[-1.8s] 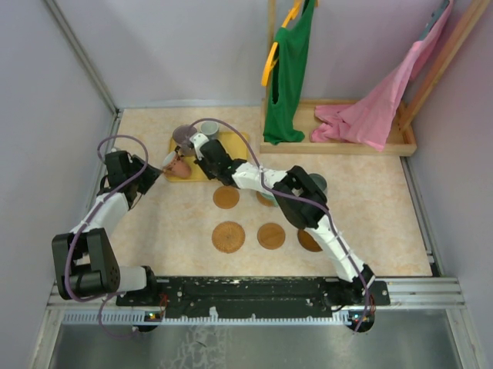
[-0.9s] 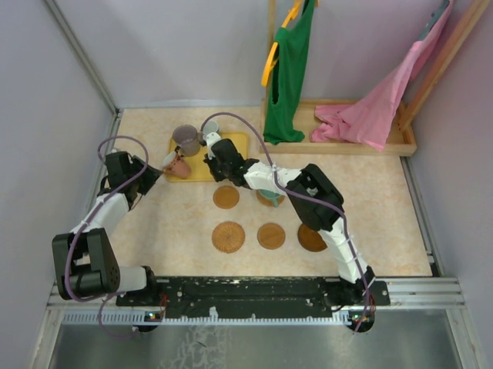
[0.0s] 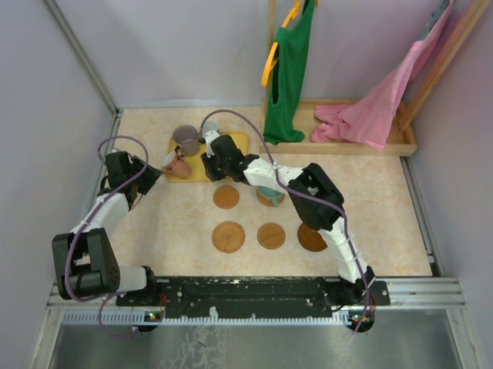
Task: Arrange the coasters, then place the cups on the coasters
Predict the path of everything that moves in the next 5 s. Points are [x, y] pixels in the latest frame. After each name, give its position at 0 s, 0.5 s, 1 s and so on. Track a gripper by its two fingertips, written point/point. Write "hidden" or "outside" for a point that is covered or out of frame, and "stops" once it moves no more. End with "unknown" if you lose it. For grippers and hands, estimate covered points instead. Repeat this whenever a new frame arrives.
robot's right gripper: [207, 175]/[211, 173] [208, 176]/[213, 172] [210, 152]/[217, 146] [218, 160]/[224, 154] [214, 165]/[222, 157] [213, 169]/[222, 159] [211, 174]/[220, 164] [210, 178]/[220, 167] stops

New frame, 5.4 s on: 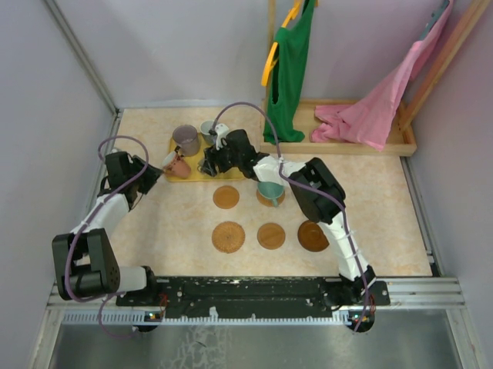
small olive-gray mug: [210, 164] [208, 161] [206, 154] [205, 156] [206, 157] [206, 157] [207, 156] [207, 156] [208, 156] [209, 159] [211, 162]
robot's left gripper: [156, 180]/[162, 171] [163, 176]/[169, 168] [175, 168]/[181, 160] [187, 157]/[192, 153] [191, 158]/[195, 156] [195, 160]/[198, 159] [197, 162]/[198, 161] [199, 162]/[200, 161] [199, 163]/[200, 162] [202, 165]/[203, 164] [206, 170]/[207, 169]
robot's right gripper: [202, 170]/[213, 163] [202, 166]/[214, 159] [200, 156]/[211, 148] [198, 162]/[208, 152] [198, 163]/[208, 153] [199, 162]/[208, 153] [199, 162]/[208, 152] [201, 162]/[209, 152] [201, 164]/[209, 155] [204, 166]/[212, 157] [208, 172]/[217, 164]

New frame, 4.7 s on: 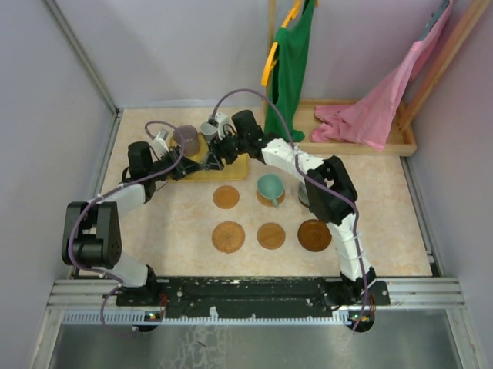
small olive-gray mug: [210, 161] [212, 162] [214, 163] [215, 164] [216, 162] [215, 162] [216, 161] [218, 159] [218, 159] [220, 161] [222, 161]
robot's left gripper: [203, 167]/[204, 166] [207, 171]/[208, 171] [208, 169]/[209, 169] [209, 170]/[210, 170] [210, 168]/[211, 167] [210, 166]/[210, 165] [209, 164]/[210, 163] [212, 162]/[213, 162] [213, 165]/[215, 165] [215, 167]/[216, 167] [216, 170]/[217, 170]
robot's right gripper: [205, 169]/[214, 160] [209, 173]/[218, 165] [210, 172]/[218, 164] [212, 172]/[221, 164] [213, 169]/[222, 161] [212, 172]/[223, 161] [216, 173]/[229, 162] [214, 165]/[227, 152] [211, 167]/[224, 152] [226, 172]/[240, 155] [232, 176]/[247, 159]

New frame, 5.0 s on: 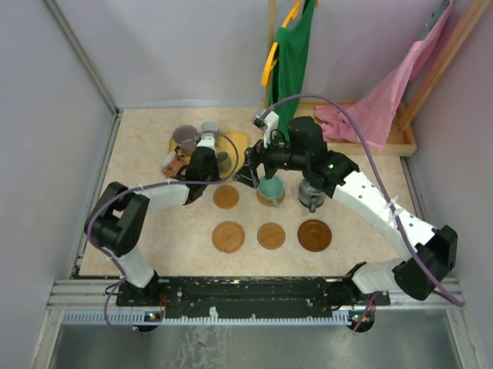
robot's left gripper: [216, 170]/[217, 170] [215, 170]/[217, 170] [213, 172]/[221, 172] [214, 170]/[221, 171] [218, 171]/[225, 171] [219, 171]/[225, 171] [219, 170]/[225, 171] [221, 169]/[224, 169] [219, 168]/[221, 168] [217, 164]/[220, 164] [219, 192]/[222, 192]
robot's right gripper: [232, 176]/[247, 159] [235, 177]/[250, 160] [236, 181]/[251, 165] [236, 180]/[252, 164] [240, 178]/[255, 162] [260, 164]/[282, 152] [272, 160]/[296, 152] [272, 161]/[296, 153] [273, 163]/[296, 156] [274, 166]/[296, 157] [276, 170]/[299, 161]

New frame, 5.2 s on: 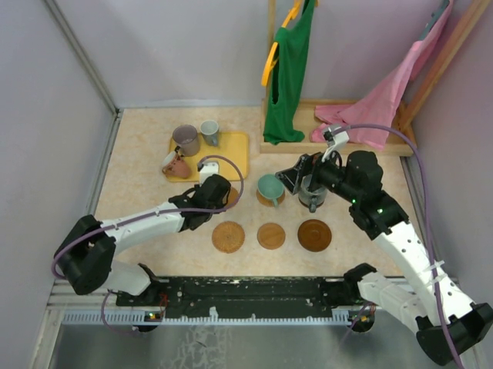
robot's left gripper: [216, 200]/[219, 200] [217, 201]/[220, 201] [221, 202]/[223, 202] [223, 203]/[226, 203] [221, 204]/[228, 203] [216, 197]/[226, 197] [177, 180]/[190, 177] [159, 184]/[173, 177] [149, 186]/[162, 177] [154, 182]/[166, 174] [155, 178]/[166, 172]
robot's right gripper: [277, 172]/[299, 163] [278, 174]/[299, 165] [277, 174]/[299, 165] [276, 175]/[298, 166] [276, 175]/[298, 167] [276, 175]/[298, 167] [271, 179]/[291, 170] [267, 176]/[286, 165] stops

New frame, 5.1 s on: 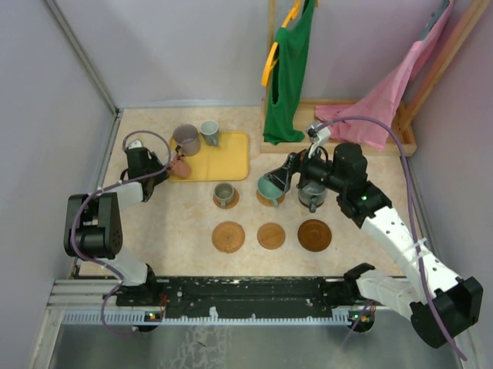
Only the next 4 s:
robot's left gripper: [156, 177]/[166, 171] [157, 177]/[166, 172] [153, 173]/[163, 168] [151, 177]/[162, 168] [141, 178]/[149, 167] stops
robot's right gripper: [266, 174]/[284, 163] [266, 175]/[284, 164] [257, 173]/[274, 164] [217, 164]/[233, 154] [195, 166]/[209, 152] [188, 174]/[199, 157] [180, 175]/[190, 158] [172, 175]/[181, 158] [168, 176]/[178, 158]

